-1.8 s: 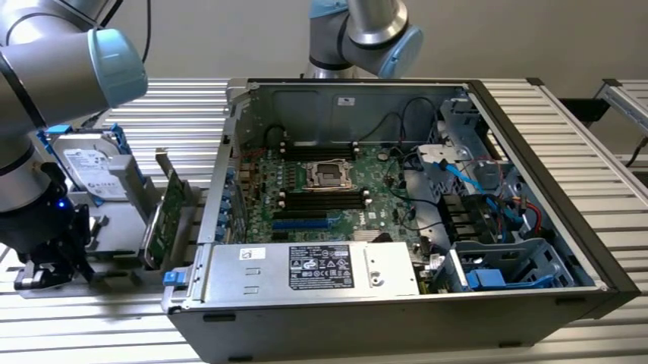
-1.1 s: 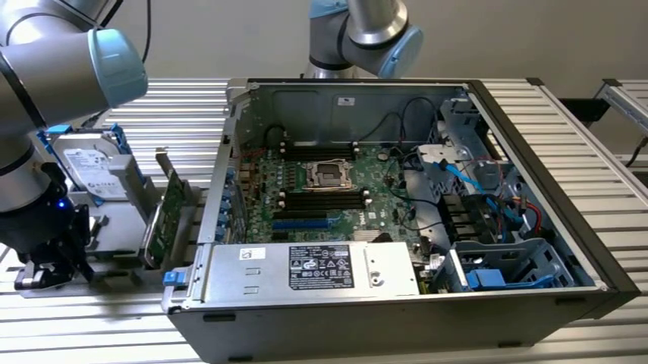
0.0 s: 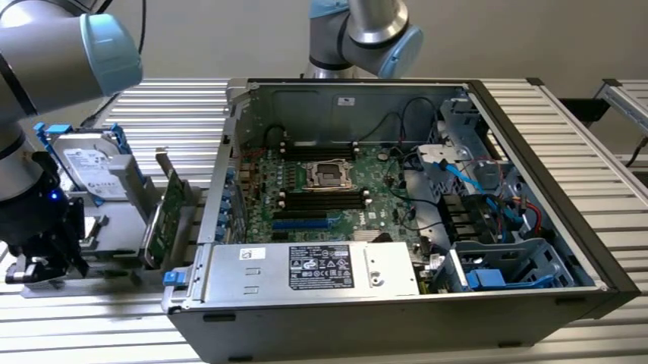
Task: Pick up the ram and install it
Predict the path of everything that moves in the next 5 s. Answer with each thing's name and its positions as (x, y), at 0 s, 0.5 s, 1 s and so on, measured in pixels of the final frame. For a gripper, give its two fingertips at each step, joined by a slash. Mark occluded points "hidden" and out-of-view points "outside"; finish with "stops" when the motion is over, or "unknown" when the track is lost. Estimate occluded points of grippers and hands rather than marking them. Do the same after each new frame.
green RAM stick: (80, 272) (70, 263) (63, 255) (58, 246) (61, 236) (67, 222) (75, 208) (85, 194) (96, 179) (108, 167) (120, 155)
gripper: (79, 274)/(78, 276) (71, 266)/(70, 268) (64, 257)/(63, 259) (64, 246)/(63, 248) (67, 235)/(66, 237) (74, 222)/(73, 224) (83, 208)/(82, 210) (93, 193)/(92, 195) (104, 176)/(102, 178) (114, 159)/(113, 161) (125, 146)/(124, 148)

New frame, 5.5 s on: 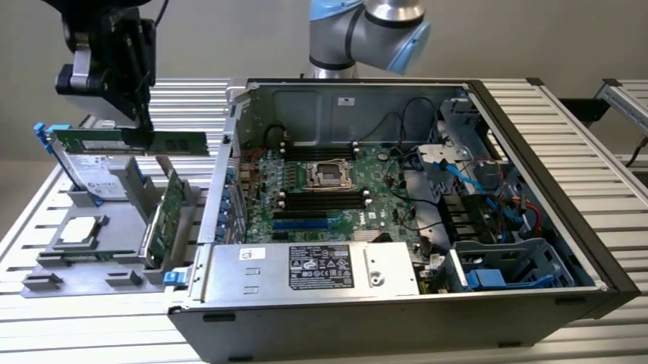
green RAM stick: (132, 143) (154, 140) (177, 138) (200, 135) (223, 132) (245, 129) (262, 126) (278, 123) (293, 119) (304, 117) (315, 114)
gripper: (143, 140)/(142, 142) (161, 135)/(161, 137) (184, 133)/(183, 135) (208, 131)/(208, 133) (233, 129)/(232, 131) (254, 126)/(254, 128) (271, 123)/(271, 124) (286, 120)/(286, 121) (298, 117)/(299, 118) (310, 114)/(311, 115) (321, 112)/(322, 113)

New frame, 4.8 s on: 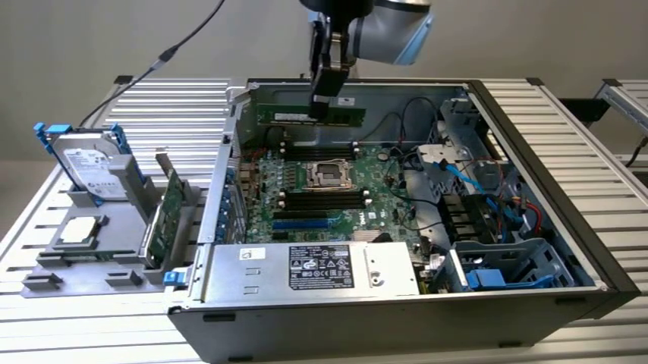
green RAM stick: (311, 115) (321, 113) (325, 108) (327, 104) (329, 103) (331, 103) (331, 103) (331, 104) (330, 109) (326, 121) (326, 128)
gripper: (317, 113)/(317, 114) (327, 110)/(327, 111) (330, 105)/(330, 107) (330, 100)/(331, 101) (335, 100)/(335, 101) (335, 100)/(335, 101) (335, 100)/(335, 101) (335, 100)/(335, 101) (334, 105)/(334, 106) (329, 118)/(330, 120) (329, 125)/(329, 126)

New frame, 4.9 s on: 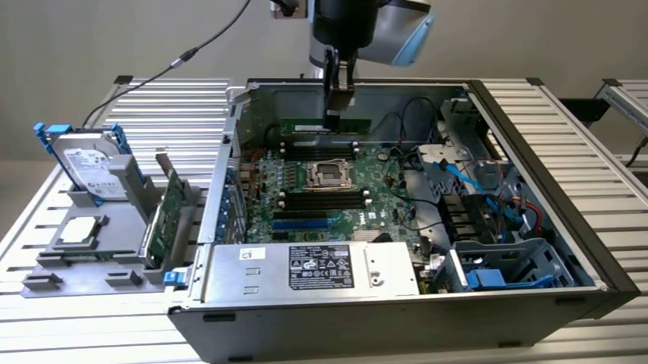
green RAM stick: (326, 126) (325, 133) (325, 138) (325, 144) (325, 151) (325, 157) (325, 163) (325, 171) (325, 176) (325, 180) (325, 184)
gripper: (329, 123)/(329, 125) (329, 130)/(329, 131) (329, 136)/(329, 137) (329, 142)/(329, 143) (329, 148)/(329, 149) (329, 153)/(329, 155) (329, 162)/(329, 163) (329, 170)/(329, 172) (329, 174)/(329, 176) (329, 178)/(329, 180) (328, 182)/(329, 183)

